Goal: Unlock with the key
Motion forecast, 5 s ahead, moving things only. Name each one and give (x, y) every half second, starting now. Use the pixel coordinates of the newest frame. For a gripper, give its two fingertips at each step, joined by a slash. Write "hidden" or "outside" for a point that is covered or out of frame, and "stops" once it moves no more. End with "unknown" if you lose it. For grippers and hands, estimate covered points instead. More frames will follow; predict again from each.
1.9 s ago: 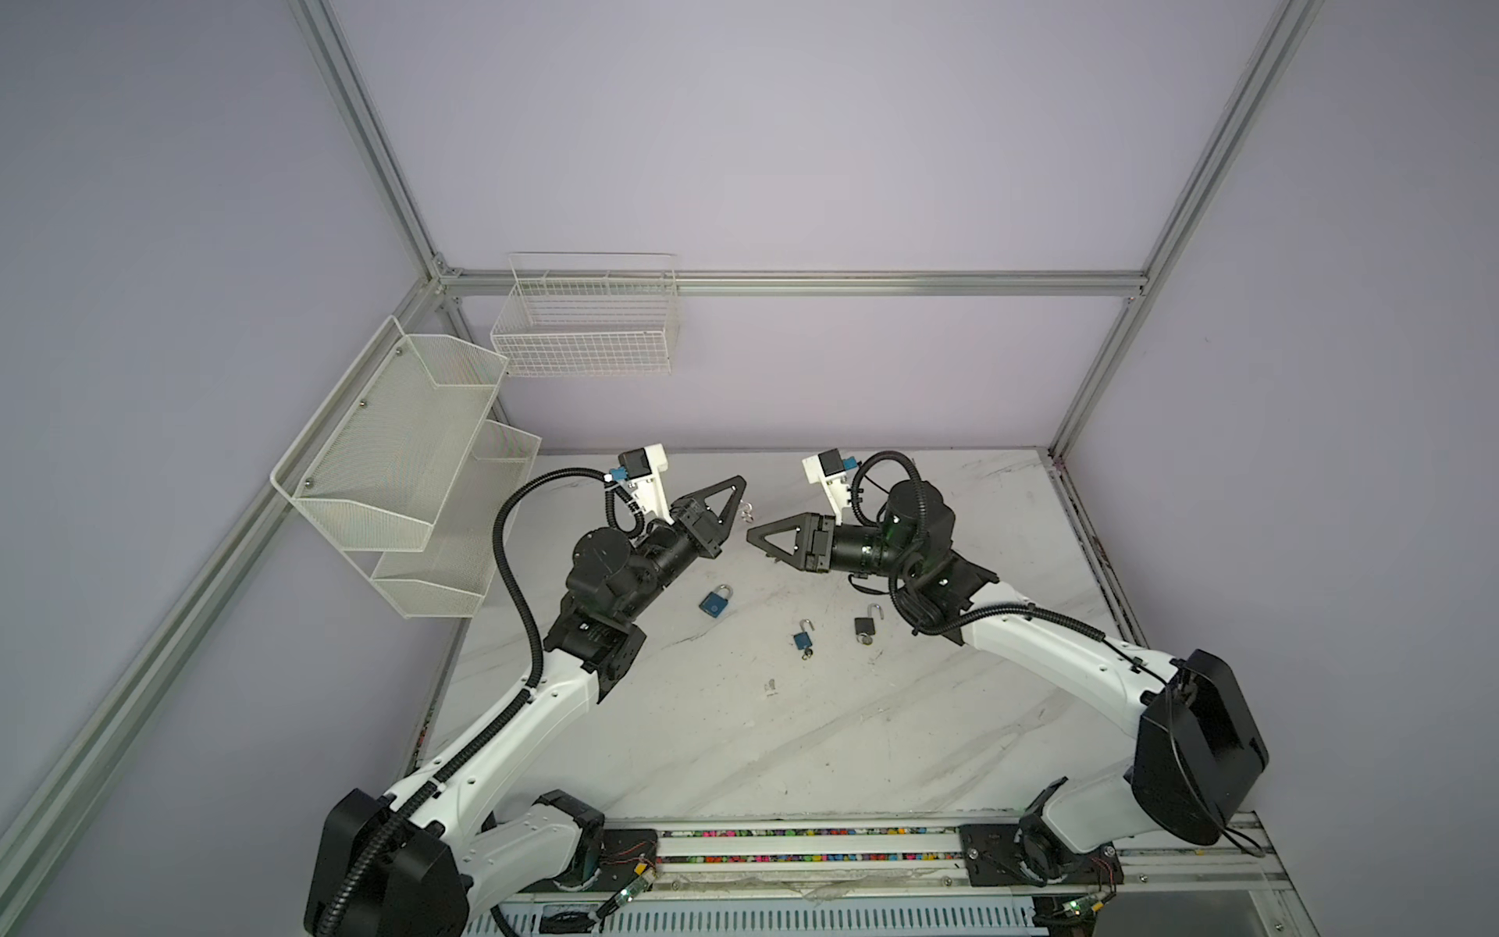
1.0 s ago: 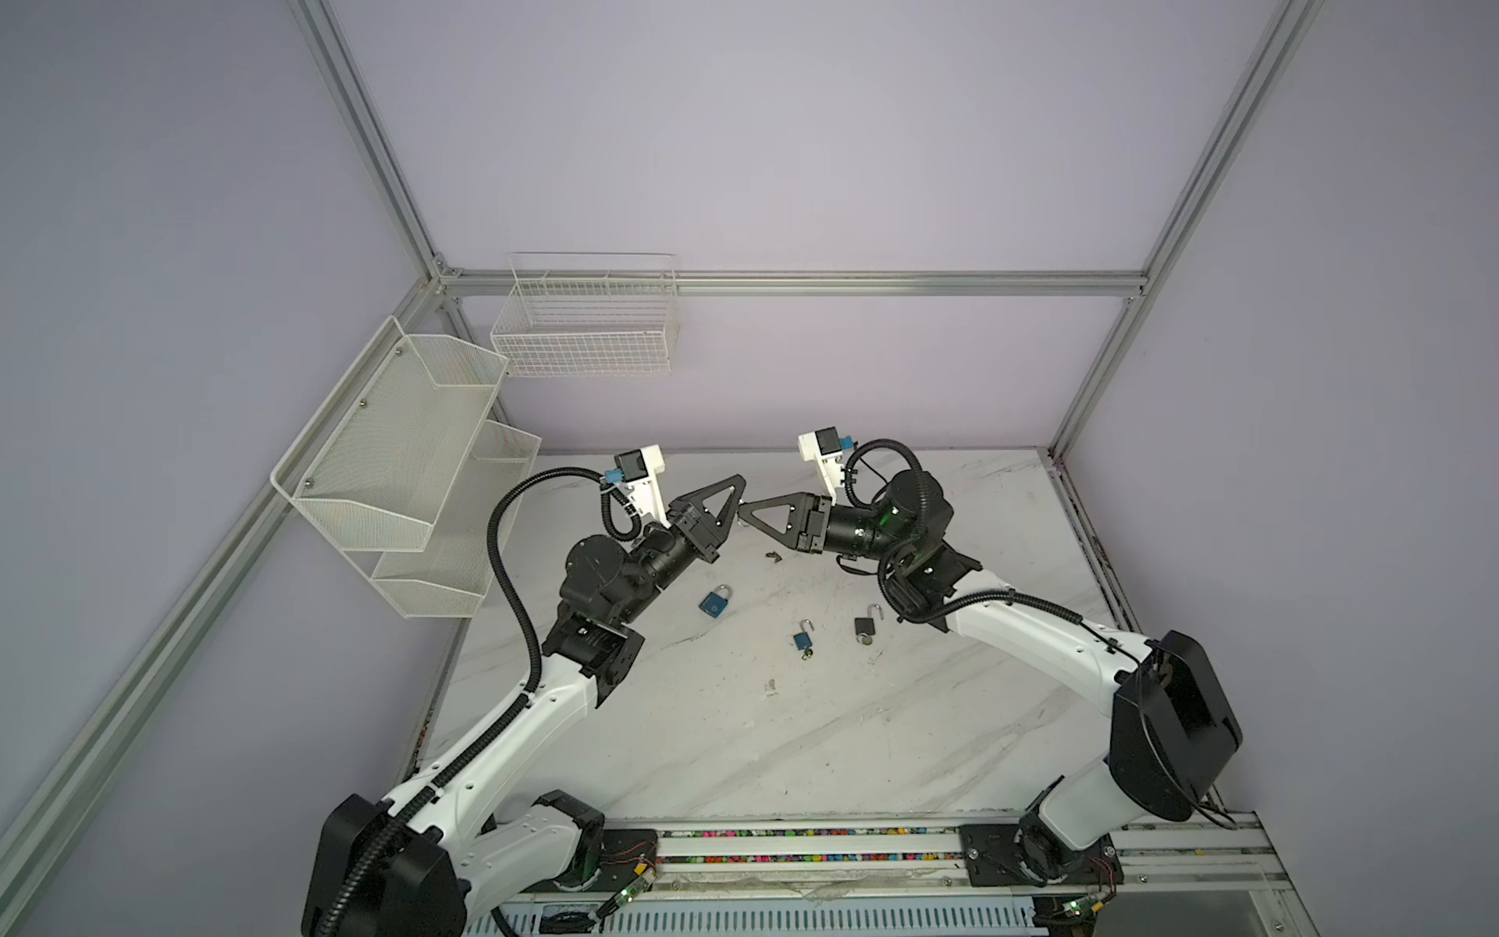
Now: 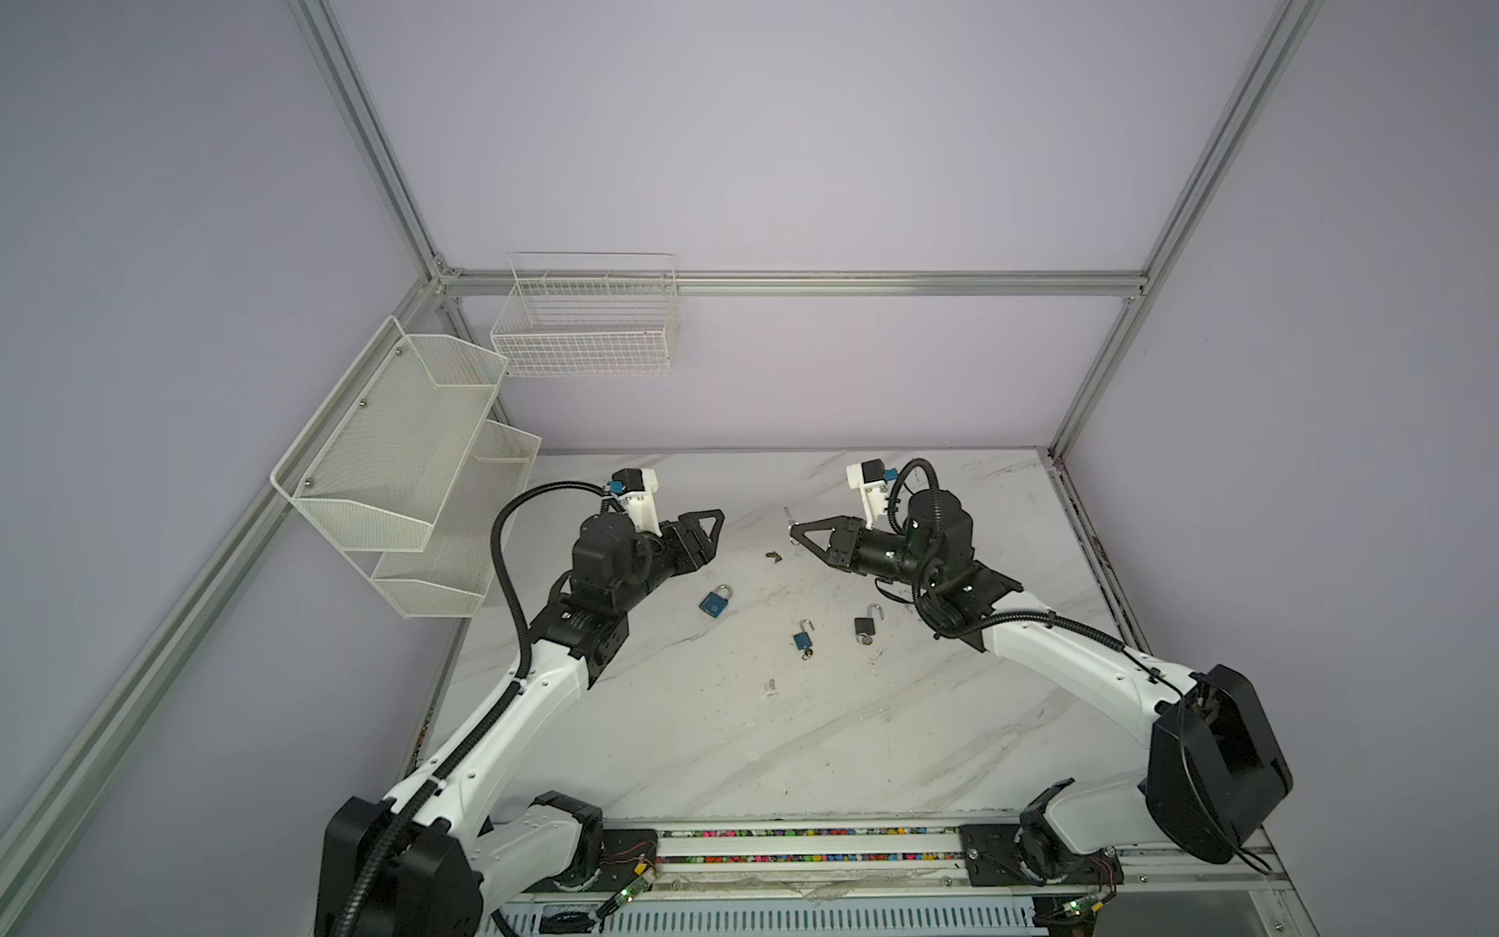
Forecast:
small silver key: (789, 522) (803, 581) (801, 583) (799, 583) (799, 583) (802, 584) (794, 600) (764, 609) (748, 598) (740, 591) (735, 586)
robot's left gripper: (694, 523)/(721, 515) (690, 589)/(722, 584) (704, 591)/(738, 591) (714, 608)/(744, 610) (718, 605)/(742, 605) (720, 605)/(738, 605) (725, 576)/(742, 568) (723, 575)/(739, 563) stops
robot's right gripper: (792, 532)/(794, 532) (807, 587)/(808, 588) (805, 591)/(806, 591) (804, 592)/(805, 592) (804, 593)/(805, 593) (806, 594)/(808, 594) (806, 607)/(808, 607) (759, 617)/(761, 617) (747, 597)/(749, 597) stops

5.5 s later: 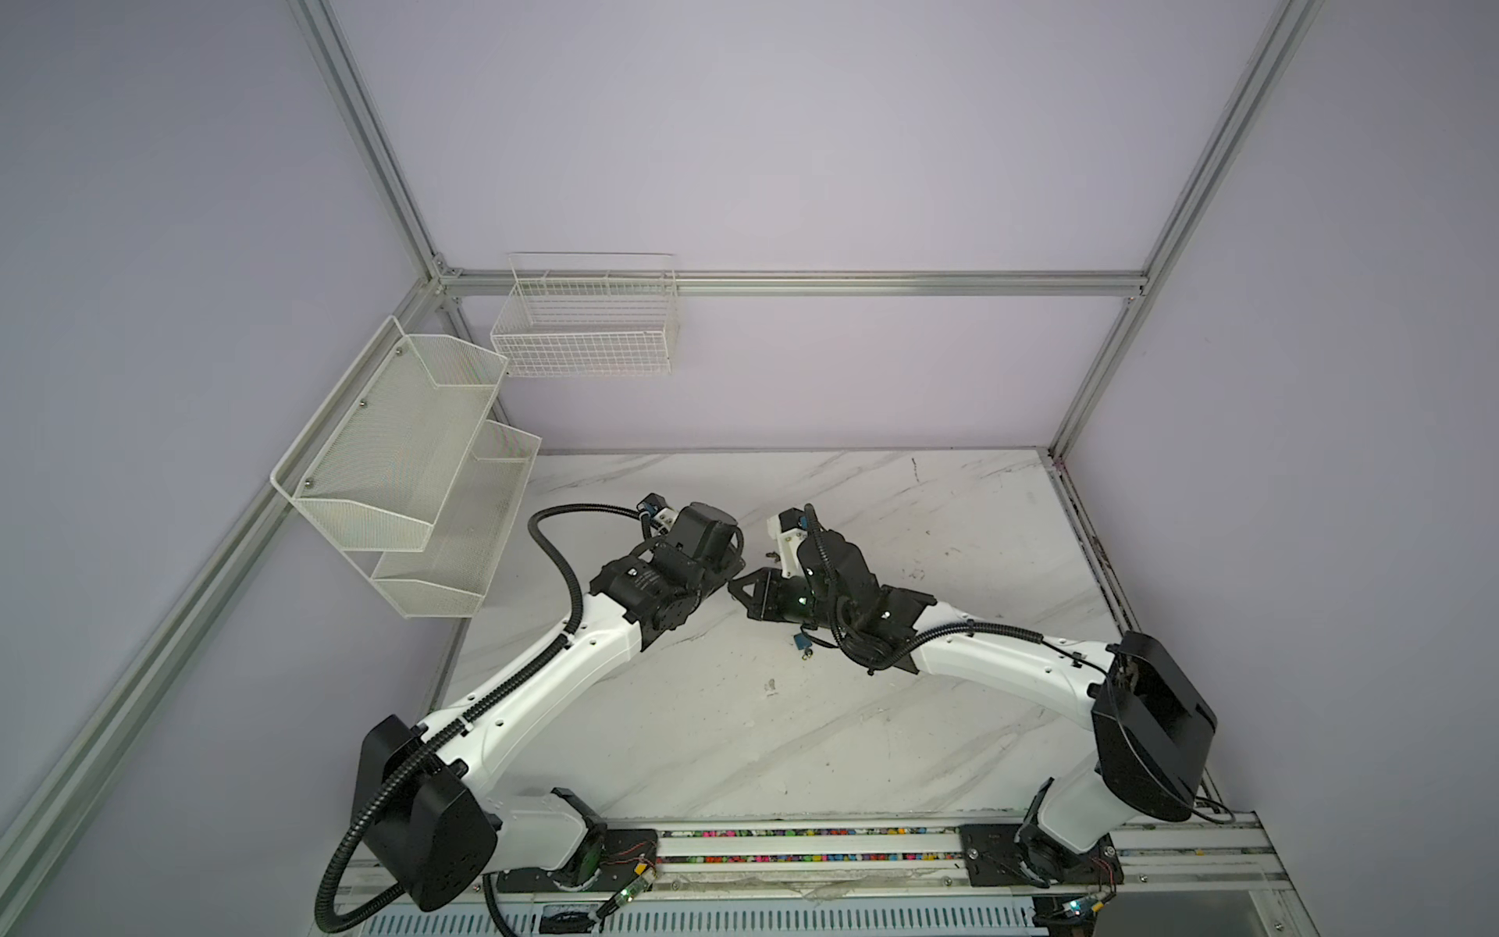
large blue padlock: hidden hidden hidden hidden hidden (694, 593) (698, 577) (698, 568) stops
robot's left gripper: (712, 563)/(728, 551) (711, 566)/(728, 554) (714, 569)/(729, 556) (709, 583)/(724, 570) (694, 616)/(703, 599) (691, 601)/(692, 581) (694, 585)/(693, 566) (697, 576)/(694, 557) stops

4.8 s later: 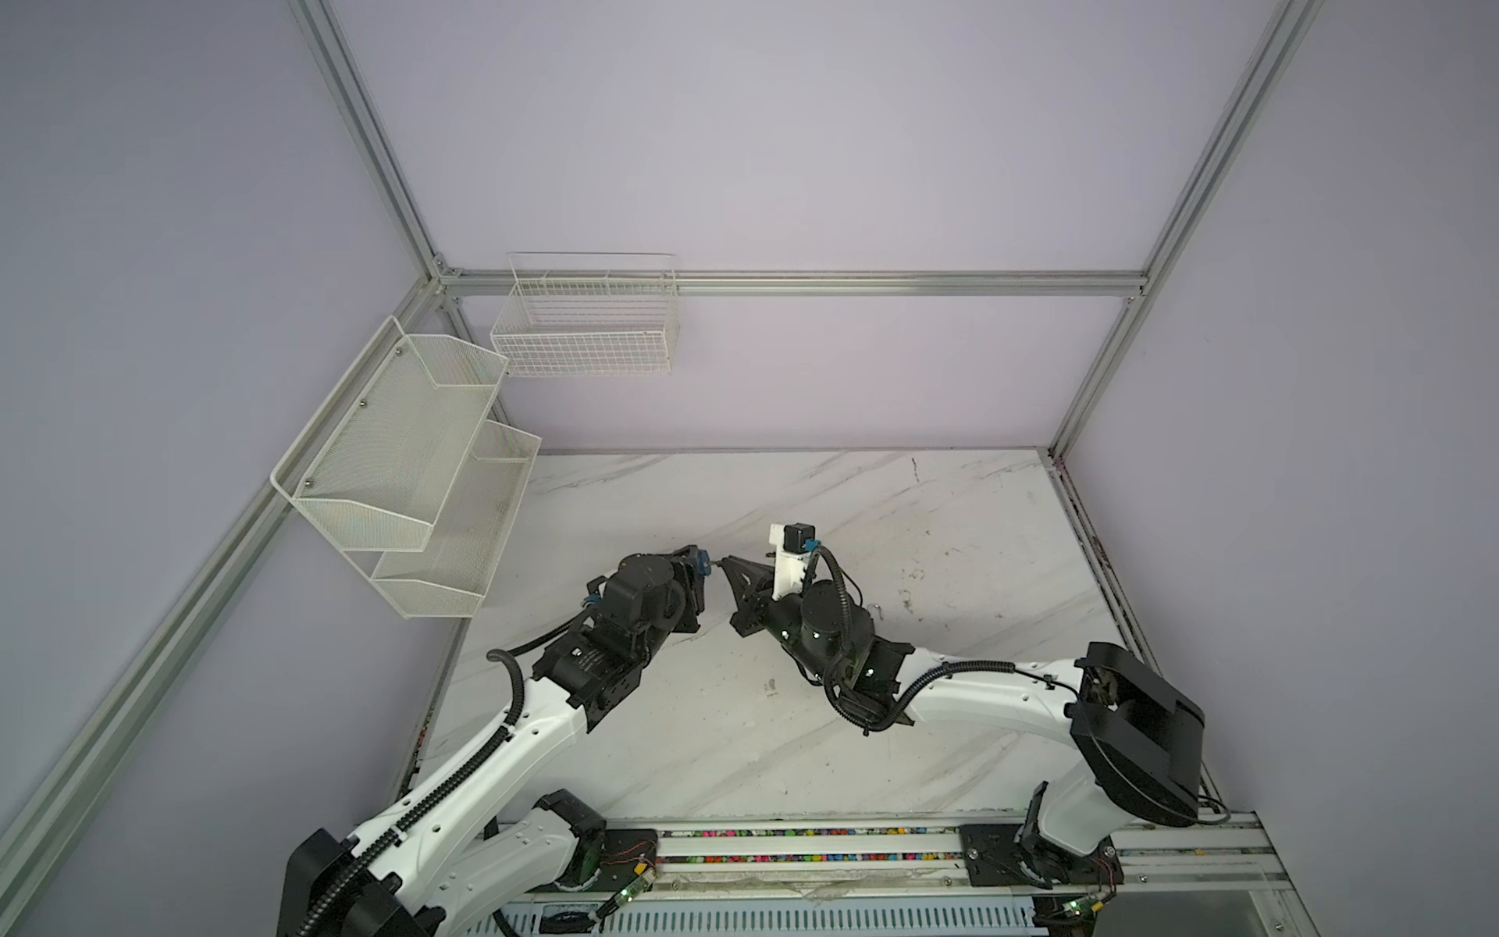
large blue padlock: (700, 562) (709, 562) (713, 550) (709, 527) (707, 524) (708, 529) (710, 536) (696, 558) (726, 579) stops
small silver key: (714, 562) (721, 564) (725, 550) (721, 529) (721, 528) (726, 536) (733, 546) hidden hidden hidden hidden
robot's left gripper: (700, 569)/(697, 550) (708, 570)/(705, 551) (721, 565)/(720, 546) (714, 540)/(713, 521) (712, 533)/(712, 514) (713, 531)/(715, 513) (715, 549)/(723, 533) (693, 569)/(712, 566) (720, 579)/(738, 589) stops
robot's right gripper: (724, 563)/(726, 563) (728, 567)/(730, 566) (729, 566)/(731, 564) (717, 536)/(718, 535) (720, 530)/(722, 530) (723, 532)/(725, 534) (737, 540)/(754, 548) (772, 528)/(804, 532) (737, 539)/(779, 533) (725, 551)/(771, 537) (741, 548)/(788, 535)

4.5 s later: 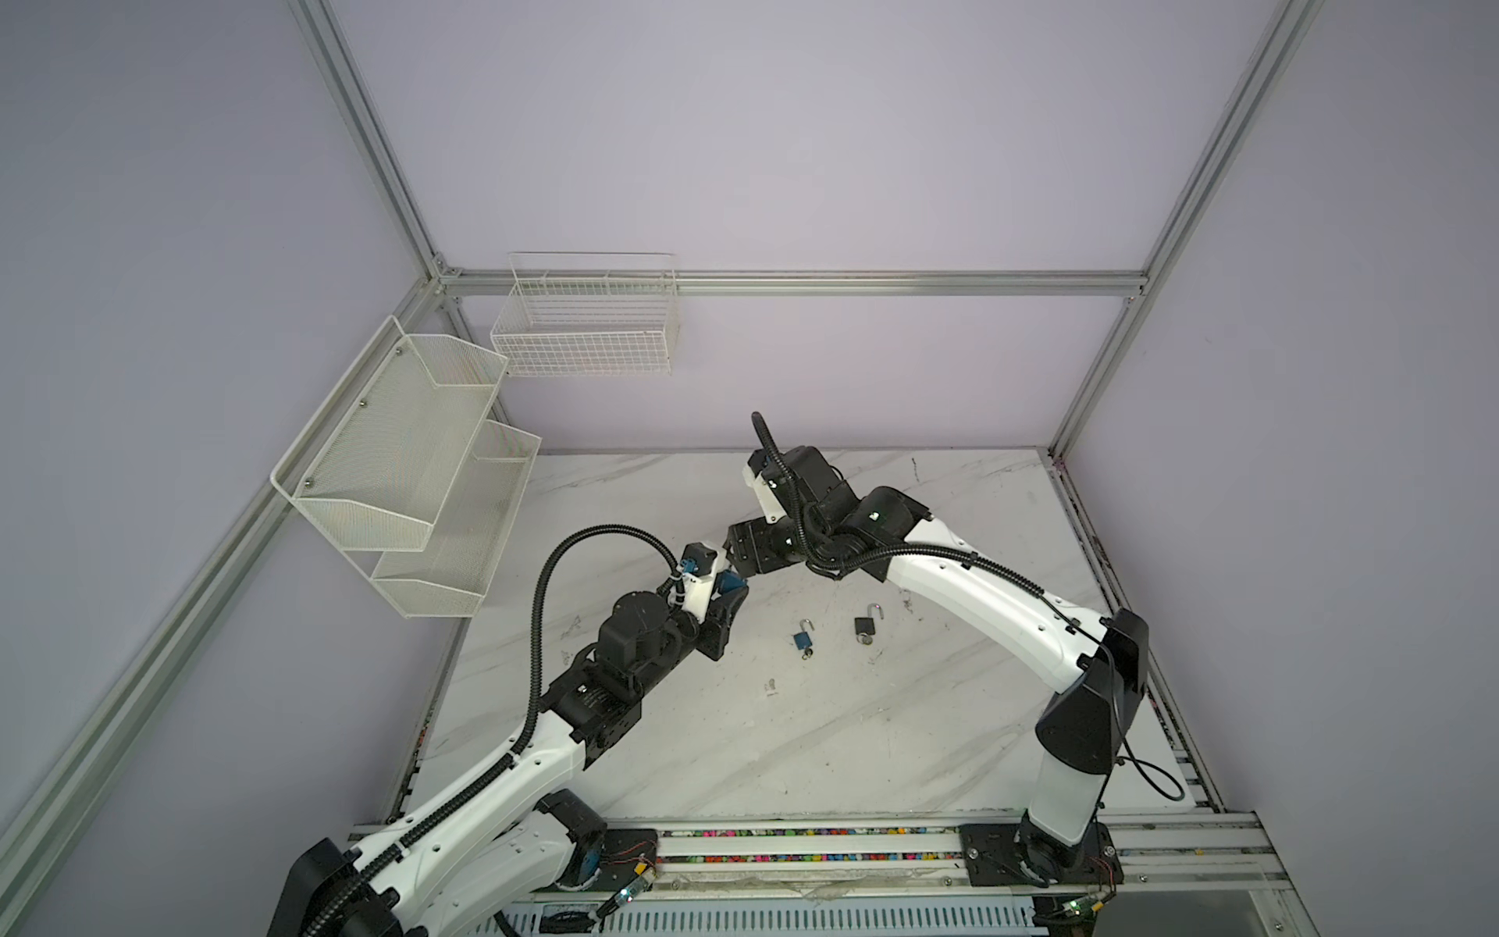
large blue padlock: (731, 576) (735, 580) (738, 582) (741, 581) (744, 582) (741, 584) (733, 614) hidden hidden (728, 647) (728, 647)
robot's left gripper: (727, 577)/(744, 587) (729, 577)/(747, 588) (730, 578)/(747, 589) (733, 577)/(750, 590) (735, 579)/(752, 592) (727, 574)/(745, 585) (719, 623)/(737, 622) (719, 649)/(737, 646) (704, 650)/(744, 645) (529, 574)/(591, 547) (548, 590)/(607, 578)
robot's right gripper: (725, 551)/(771, 537) (741, 548)/(788, 535) (755, 558)/(800, 544) (760, 535)/(804, 522) (757, 560)/(798, 546) (780, 552)/(826, 540) (834, 549)/(883, 553) (835, 552)/(881, 558) (857, 533)/(906, 542) (993, 523)/(1048, 551) (979, 529)/(1033, 544)

